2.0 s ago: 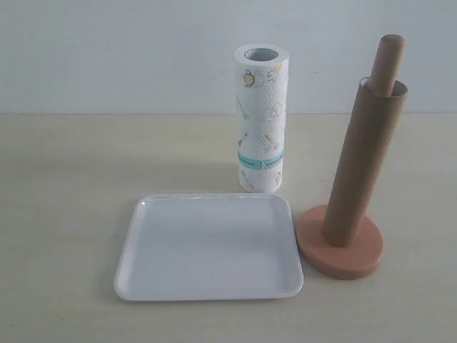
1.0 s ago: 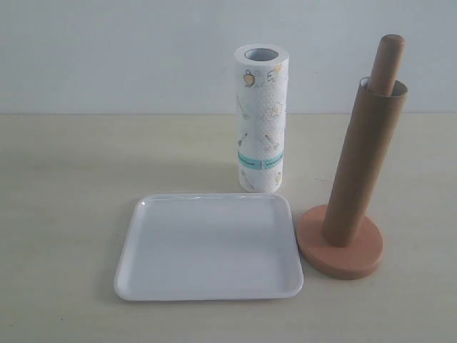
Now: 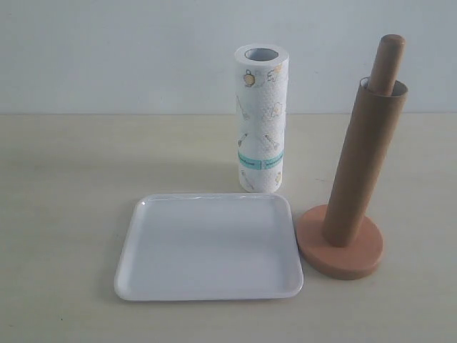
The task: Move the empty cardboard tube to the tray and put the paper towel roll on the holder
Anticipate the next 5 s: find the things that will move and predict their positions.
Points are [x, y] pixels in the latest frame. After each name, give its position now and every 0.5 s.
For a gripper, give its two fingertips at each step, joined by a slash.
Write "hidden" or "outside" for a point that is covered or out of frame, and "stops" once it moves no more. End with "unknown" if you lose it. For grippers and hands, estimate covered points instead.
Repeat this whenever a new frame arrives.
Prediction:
brown cardboard tube: [363, 161] [363, 161] [363, 161] [363, 161] [363, 161] [363, 161] [363, 161] [362, 161] [361, 157] [369, 139] [375, 89]
robot's right gripper: outside outside outside [417, 184]/[417, 184] [400, 192]/[453, 180] [404, 178]/outside [368, 165]/[419, 148] [334, 143]/[381, 128] [333, 135]/[371, 123] [342, 115]/[382, 103] [347, 59]/[392, 45]

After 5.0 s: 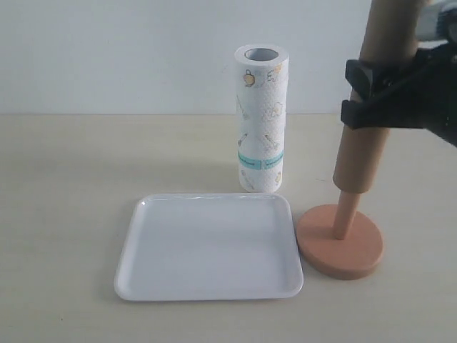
brown cardboard tube: [375, 89] [384, 20] [391, 10] [397, 1] [338, 57] [279, 113] [221, 169] [151, 167] [227, 168] [215, 204] [205, 231]
robot's right gripper: [347, 59]/[392, 45] outside outside outside outside [206, 58]/[256, 26] [185, 169]/[219, 133] [111, 174]/[137, 130] [189, 178]/[195, 135] [188, 219]/[185, 180] [176, 245]/[177, 208]

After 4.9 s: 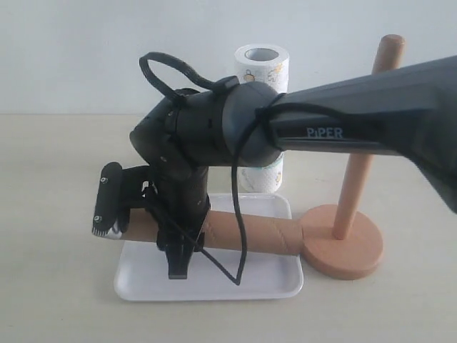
brown cardboard tube: [206, 230] [201, 233] [201, 234] [201, 234] [201, 234] [201, 241] stops
robot's right gripper: [181, 247]/[182, 210] [173, 247]/[177, 207] [179, 233]/[185, 191] [199, 165]/[199, 165] [318, 121]/[318, 121] outside outside outside outside outside outside

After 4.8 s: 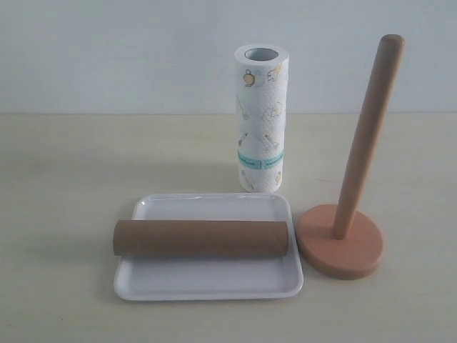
robot's left gripper: outside outside outside outside outside outside outside outside outside [76, 74]/[79, 76] [166, 106]/[169, 108]

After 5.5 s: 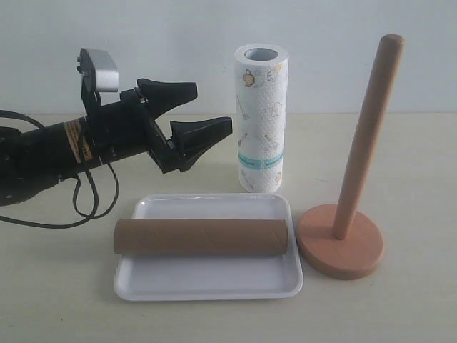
brown cardboard tube: [201, 237] [201, 237] [201, 237] [201, 237] [201, 237] [199, 239] [193, 250] [187, 260] stops
patterned paper towel roll: [261, 119] [261, 119] [261, 119] [263, 118] [265, 118] [273, 125] [261, 115] [247, 97] [249, 66] [251, 36] [299, 26]
white rectangular tray: [210, 247] [210, 247] [210, 247] [210, 247] [210, 247] [207, 254] [202, 262] [199, 267] stops
robot's left gripper: [199, 90]/[232, 124] [192, 89]/[229, 116] [226, 99]/[260, 127] [259, 81]/[295, 108] [268, 87]/[295, 101] [275, 90]/[299, 111] [273, 104]/[286, 127] [269, 46]/[277, 78] outside outside outside

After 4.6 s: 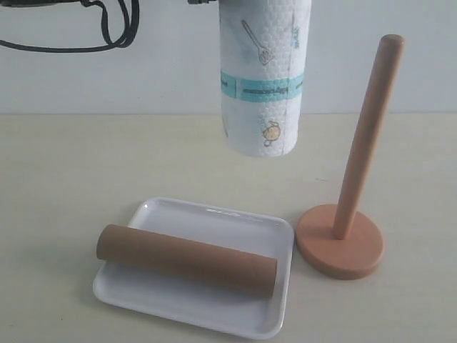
brown cardboard tube: [187, 260] [188, 257] stops
patterned paper towel roll: [265, 37] [307, 24] [350, 10] [368, 9] [378, 13] [394, 16] [387, 18] [404, 21] [399, 45] [373, 86] [359, 126]
robot's left gripper: outside outside outside outside outside outside outside outside outside [382, 31]/[433, 43] [365, 88]/[408, 113]

